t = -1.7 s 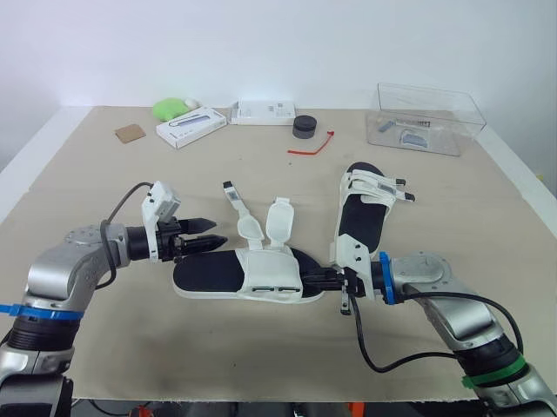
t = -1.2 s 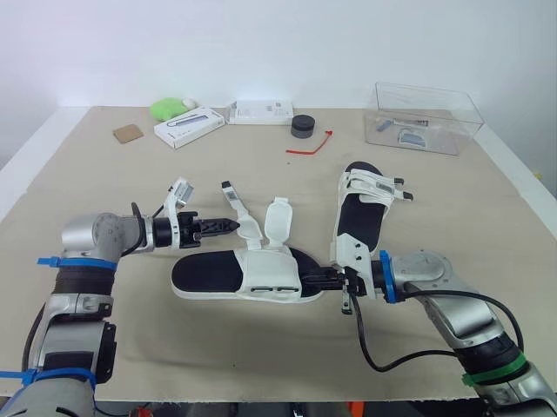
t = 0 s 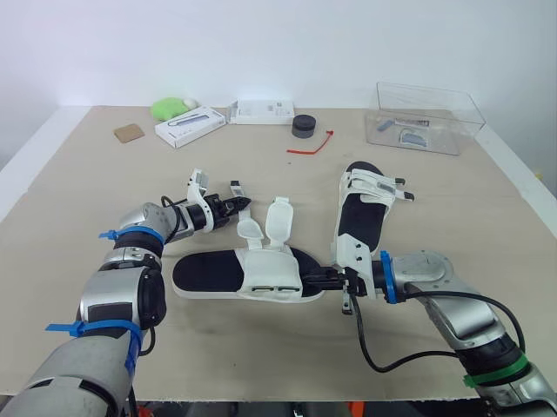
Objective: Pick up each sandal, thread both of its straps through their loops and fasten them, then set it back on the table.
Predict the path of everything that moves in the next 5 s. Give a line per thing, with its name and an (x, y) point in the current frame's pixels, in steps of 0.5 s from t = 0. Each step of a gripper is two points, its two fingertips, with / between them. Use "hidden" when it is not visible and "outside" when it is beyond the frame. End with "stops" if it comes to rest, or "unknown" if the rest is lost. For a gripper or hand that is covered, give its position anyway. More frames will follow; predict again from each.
left gripper: (252, 201)/(249, 203) (261, 213)/(257, 218) (265, 227)/(258, 238) (257, 235)/(250, 255) (248, 247)/(243, 258) (251, 280)/(242, 268) (270, 277)/(265, 273) (271, 263)/(267, 262) (266, 257)/(263, 257) (267, 259)/(263, 260) (269, 266)/(264, 265)

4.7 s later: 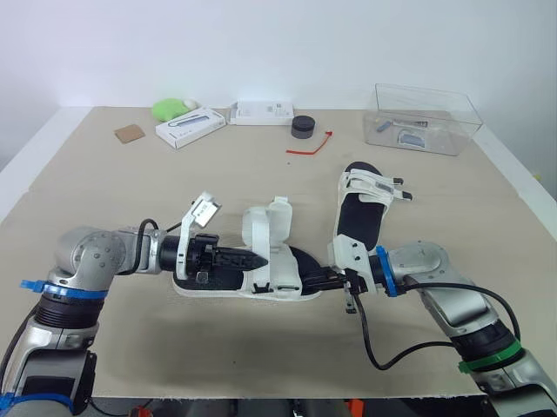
left gripper: (269, 262)/(265, 262) (269, 269)/(264, 267) (268, 275)/(264, 272) (269, 268)/(265, 265) (272, 253)/(267, 250) (272, 264)/(267, 261) (251, 292)/(251, 273) (251, 317)/(247, 288) (263, 333)/(254, 310) (260, 336)/(255, 328) (255, 322)/(247, 331)

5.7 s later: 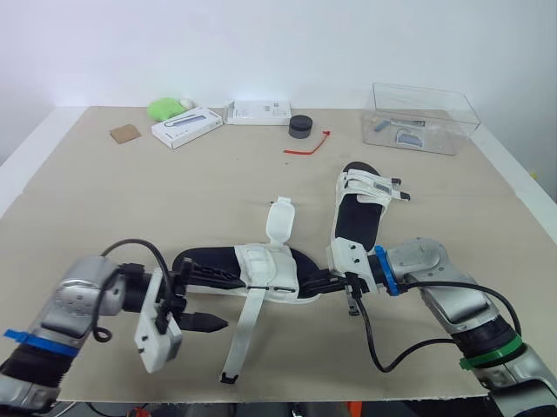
left gripper: (246, 284)/(229, 324) (262, 321)/(242, 346) (268, 301)/(263, 303) (275, 255)/(271, 258) (261, 278)/(255, 302) (259, 310)/(240, 336) (267, 319)/(251, 337) (272, 306)/(262, 315) (277, 267)/(271, 269) (273, 246)/(265, 243) (262, 242)/(252, 233)

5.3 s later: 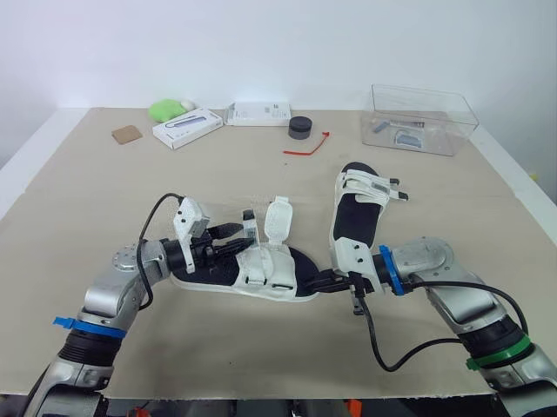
left gripper: (255, 240)/(244, 227) (257, 239)/(249, 231) (259, 238)/(255, 235) (258, 228)/(254, 228) (261, 227)/(253, 221) (278, 213)/(269, 208) (302, 185)/(296, 187) (301, 184)/(296, 187) (293, 219)/(288, 223) (295, 233)/(279, 258) (257, 281)/(233, 267)

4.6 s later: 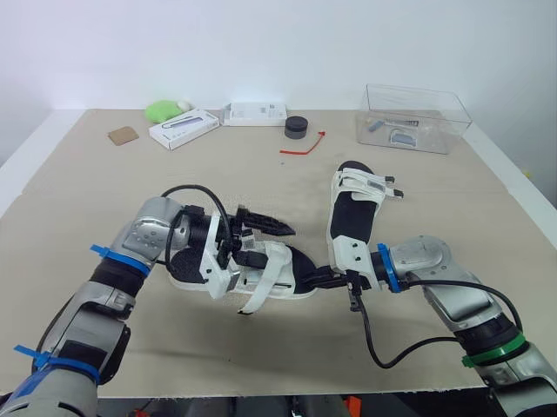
left gripper: (296, 233)/(278, 263) (247, 293)/(222, 268) (237, 328)/(225, 284) (252, 325)/(249, 296) (261, 317)/(257, 306) (281, 274)/(277, 272) (292, 255)/(288, 255) (295, 266)/(290, 266) (297, 267)/(291, 267) (295, 268)/(290, 267) (292, 269)/(288, 267)

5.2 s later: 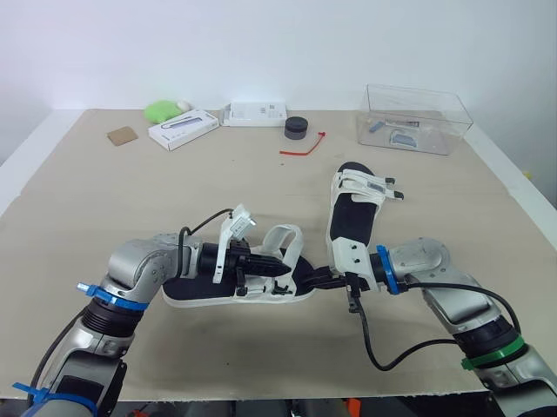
left gripper: (292, 269)/(287, 268) (293, 272)/(288, 270) (292, 277)/(287, 275) (290, 293)/(287, 275) (292, 283)/(285, 261) (298, 259)/(291, 245) (293, 260)/(289, 256) (290, 276)/(286, 271) (287, 284)/(283, 279) (284, 277)/(283, 264) (293, 262)/(289, 257)

